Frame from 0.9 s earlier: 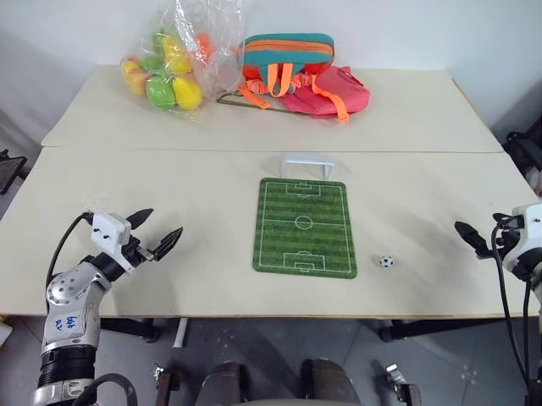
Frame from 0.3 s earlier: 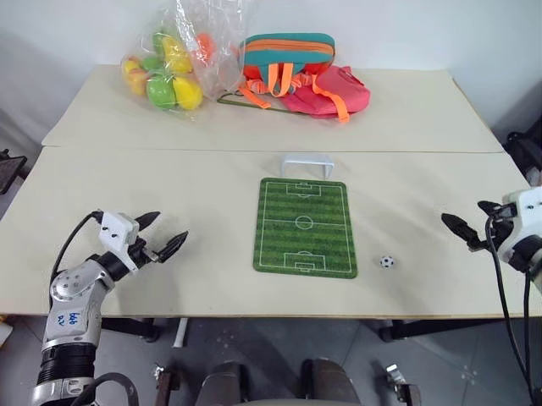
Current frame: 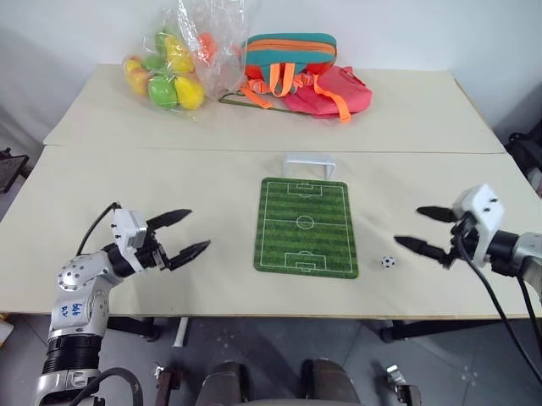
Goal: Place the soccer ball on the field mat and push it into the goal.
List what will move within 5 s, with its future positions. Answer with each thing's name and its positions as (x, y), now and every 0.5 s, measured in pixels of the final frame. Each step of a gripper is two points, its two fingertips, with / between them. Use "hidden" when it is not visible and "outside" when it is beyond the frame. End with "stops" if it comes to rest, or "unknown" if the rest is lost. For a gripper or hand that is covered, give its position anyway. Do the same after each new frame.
small soccer ball: (388, 262) (390, 262) (389, 261) (326, 251) (302, 251) (302, 253) (300, 256) (300, 256) (296, 221) (296, 161) (301, 161)
left gripper: (191, 211)/(211, 241) (211, 228)/(221, 266) (213, 226)/(224, 264) (209, 231)/(219, 270) (203, 236)/(214, 275) (199, 232)/(212, 271) (198, 230)/(212, 269) (201, 229)/(213, 269) (202, 226)/(213, 265) (199, 221)/(213, 258) (172, 211)/(194, 237)
right gripper: (394, 238)/(416, 210) (383, 285)/(390, 250) (381, 268)/(384, 254) (321, 260)/(321, 245) (296, 261)/(294, 246) (296, 265)/(294, 248) (294, 258)/(293, 239) (297, 278)/(298, 275) (294, 222)/(295, 218) (328, 157)/(329, 154) (381, 221)/(391, 199)

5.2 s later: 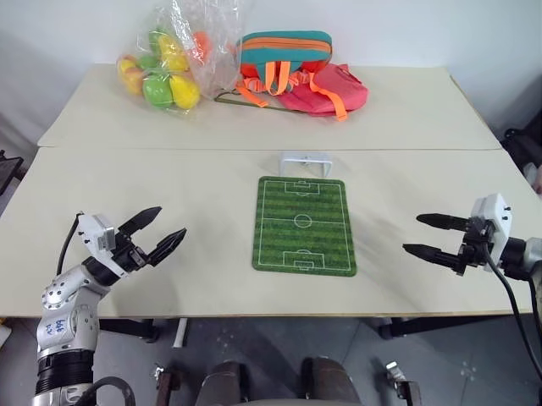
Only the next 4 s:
left gripper: (162, 207)/(186, 228) (144, 196)/(175, 211) (121, 194)/(159, 197) (109, 201)/(151, 193) (115, 201)/(157, 192) (109, 203)/(151, 195) (103, 205)/(145, 198) (107, 205)/(148, 201) (113, 204)/(152, 208)
right gripper: (402, 246)/(416, 217) (406, 218)/(433, 204) (417, 198)/(454, 199) (439, 204)/(478, 212) (446, 209)/(484, 219) (446, 210)/(484, 220) (447, 211)/(485, 221) (435, 213)/(473, 218) (407, 217)/(443, 208)

